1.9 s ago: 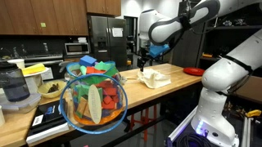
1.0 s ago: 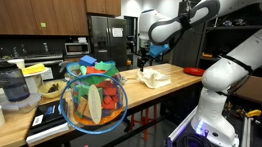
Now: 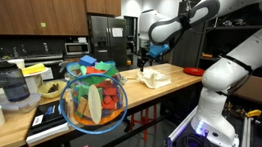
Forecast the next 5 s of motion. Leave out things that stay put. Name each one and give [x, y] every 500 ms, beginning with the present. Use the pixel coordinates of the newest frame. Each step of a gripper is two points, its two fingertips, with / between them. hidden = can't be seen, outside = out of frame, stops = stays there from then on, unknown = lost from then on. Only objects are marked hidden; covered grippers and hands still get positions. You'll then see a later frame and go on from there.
gripper: [150, 66]/[142, 72] [152, 66]/[143, 71] [160, 65]/[151, 69] [164, 62]/[155, 66] [162, 66]/[154, 69] [161, 64]/[153, 67] [160, 63]/[152, 65] [160, 63]/[152, 65] [160, 63]/[152, 65] [160, 63]/[152, 65] [157, 62]/[149, 65]

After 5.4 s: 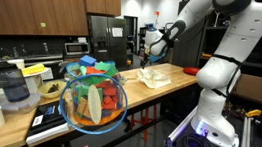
cream cloth tote bag: [153, 78] [153, 78] [153, 78] [154, 79] [157, 78] [160, 77] [168, 76] [161, 72] [145, 71] [134, 72] [136, 73]
grey plush toy: [119, 80] [119, 80] [119, 80] [119, 80] [122, 79] [127, 78] [136, 76] [136, 76] [127, 77] [118, 78] [118, 78]
gripper: [150, 65]/[143, 69] [146, 70]/[140, 74] [146, 70]/[141, 74] [145, 71]/[143, 72] [147, 67]/[147, 67] [157, 67]/[157, 67] [167, 66]/[167, 66] [156, 63]/[156, 63] [136, 60]/[135, 60] [120, 69]/[120, 69] [123, 81]/[123, 81]

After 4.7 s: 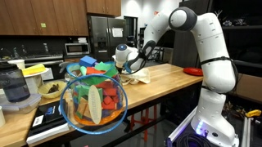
cream cloth tote bag: [132, 73] [138, 73] [148, 73] [157, 74] [164, 74] [168, 74] [170, 74] [169, 74] [162, 73] [152, 73] [141, 74]
grey plush toy: [115, 79] [119, 77] [128, 75] [139, 73] [146, 71] [150, 71] [153, 70] [152, 70] [145, 70] [134, 71] [122, 75]
gripper: [120, 75]/[120, 75] [126, 80]/[126, 80] [136, 78]/[136, 78] [146, 75]/[146, 76] [152, 75]/[151, 75] [156, 74]/[156, 74] [158, 74]/[158, 74] [158, 73]/[158, 73] [152, 73]/[151, 73] [141, 74]/[141, 74] [128, 77]/[128, 77]

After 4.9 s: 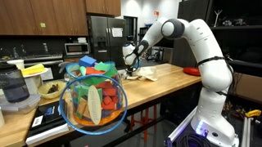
cream cloth tote bag: [144, 73] [133, 75] [138, 77] [151, 79] [165, 80] [173, 80] [177, 81] [179, 82] [177, 82] [174, 80] [174, 77]
grey plush toy: [124, 74] [116, 78] [120, 81] [129, 81] [138, 80] [146, 79] [150, 78] [152, 78] [152, 77] [150, 76] [151, 75]
gripper: [132, 76]/[132, 76] [120, 81]/[120, 82] [124, 84]/[124, 85] [138, 84]/[138, 84] [149, 83]/[148, 84] [156, 82]/[156, 82] [162, 81]/[162, 81] [162, 81]/[162, 81] [161, 81]/[161, 81] [159, 80]/[158, 80] [159, 78]/[159, 78]

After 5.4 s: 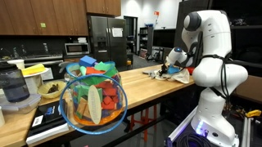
cream cloth tote bag: [175, 75] [169, 73] [158, 72] [146, 73] [141, 73] [146, 72] [160, 72] [167, 72] [167, 73] [149, 72] [143, 72]
grey plush toy: [152, 74] [147, 72] [136, 73] [126, 74] [120, 76] [124, 76] [132, 76] [139, 76] [143, 76] [130, 77] [125, 77]
gripper: [160, 76]/[160, 76] [156, 74]/[155, 74] [146, 74]/[146, 75] [134, 76]/[134, 77] [127, 77]/[127, 78] [135, 72]/[135, 73] [149, 68]/[149, 68] [162, 68]/[161, 68] [155, 66]/[155, 66] [139, 63]/[139, 63] [129, 61]/[129, 62]

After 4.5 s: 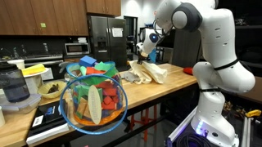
cream cloth tote bag: [148, 72] [142, 72] [142, 71] [157, 71] [164, 70] [155, 68] [138, 70] [123, 71] [123, 74] [135, 74] [150, 72]
grey plush toy: [129, 77] [124, 77] [121, 78] [125, 77] [134, 76] [134, 76] [122, 78] [111, 79] [106, 81] [109, 81] [116, 80]
gripper: [138, 63]/[138, 63] [128, 62]/[128, 62] [134, 59]/[134, 60] [152, 59]/[152, 59] [162, 59]/[162, 59] [149, 56]/[149, 56] [129, 54]/[129, 54] [114, 57]/[113, 58] [109, 62]/[109, 62] [127, 59]/[127, 60] [147, 57]/[147, 57]

